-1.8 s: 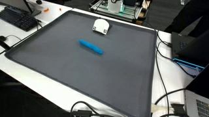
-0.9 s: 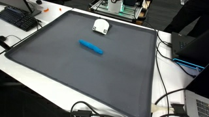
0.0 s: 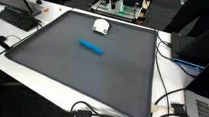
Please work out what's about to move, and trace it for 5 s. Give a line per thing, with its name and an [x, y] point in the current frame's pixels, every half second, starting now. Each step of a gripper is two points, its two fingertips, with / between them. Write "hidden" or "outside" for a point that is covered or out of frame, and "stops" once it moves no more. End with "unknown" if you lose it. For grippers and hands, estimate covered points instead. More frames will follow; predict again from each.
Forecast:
gripper: [108, 4]/[113, 10] [107, 9]/[109, 14] [107, 12]/[108, 18] [105, 16]/[105, 23] [103, 20]/[102, 26] [103, 22]/[100, 28] [102, 23]/[99, 28] [102, 25]/[98, 31] [102, 29]/[99, 32] [101, 31]/[100, 31] [100, 29]/[100, 29]

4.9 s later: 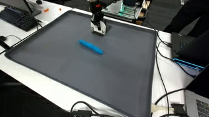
white dough scraper: [98, 27] [99, 25] [101, 23] [101, 21] [100, 31] [99, 37] [99, 38] [100, 42] [99, 45] [97, 47] [96, 49]
gripper: [100, 30]/[100, 30] [101, 23]/[101, 23] [104, 19]/[104, 19] [104, 25]/[105, 25] [103, 34]/[103, 34] [101, 37]/[101, 37] [101, 37]/[102, 37] [102, 40]/[103, 40] [101, 44]/[101, 44] [99, 46]/[99, 46] [98, 47]/[99, 47]

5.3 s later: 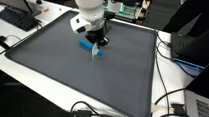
white dough scraper: [96, 50] [96, 51] [96, 51] [99, 51] [101, 50] [96, 47] [92, 44] [91, 44] [92, 44] [92, 45] [92, 46]
gripper: [98, 48]/[99, 48] [98, 48]/[99, 49] [99, 48]/[99, 49] [102, 49]/[103, 49] [103, 48]/[104, 48] [99, 44]/[99, 44] [95, 43]/[95, 43] [94, 42]/[94, 42] [94, 43]/[95, 43] [94, 44]/[95, 44] [95, 45]/[95, 45]

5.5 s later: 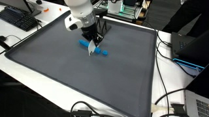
white dough scraper: [92, 47] [95, 48] [92, 45] [87, 42] [85, 42] [86, 42] [87, 43] [87, 44] [89, 45] [89, 45] [88, 43]
gripper: [96, 46]/[96, 46] [98, 46]/[98, 46] [95, 44]/[95, 44] [89, 41]/[89, 41] [87, 41]/[88, 41] [89, 41]/[89, 41] [89, 42]/[90, 42] [90, 42]/[91, 42] [92, 43]/[93, 43] [93, 43]/[93, 43] [90, 41]/[90, 41]

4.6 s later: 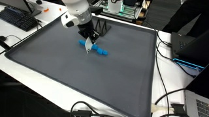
white dough scraper: [89, 45] [87, 42] [82, 39] [81, 39] [82, 40] [83, 41] [84, 41] [84, 41] [82, 39] [81, 34] [85, 29]
gripper: [92, 43]/[93, 43] [89, 40]/[89, 41] [84, 38]/[85, 38] [84, 39]/[84, 39] [85, 39]/[85, 39] [86, 40]/[86, 40] [87, 41]/[87, 41] [87, 41]/[87, 41] [85, 39]/[86, 39] [84, 35]/[84, 35] [89, 31]/[89, 31]

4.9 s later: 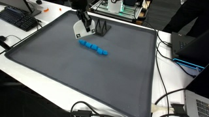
white dough scraper: [84, 29] [91, 27] [96, 26] [98, 26] [98, 26] stops
gripper: [88, 31]/[88, 31] [96, 30]/[96, 30] [100, 28]/[100, 28] [101, 28]/[101, 29] [101, 29]/[101, 29] [100, 29]/[100, 29] [99, 30]/[99, 30] [99, 30]/[99, 30] [100, 30]/[99, 31] [98, 26]/[95, 30] [95, 19]/[93, 25]

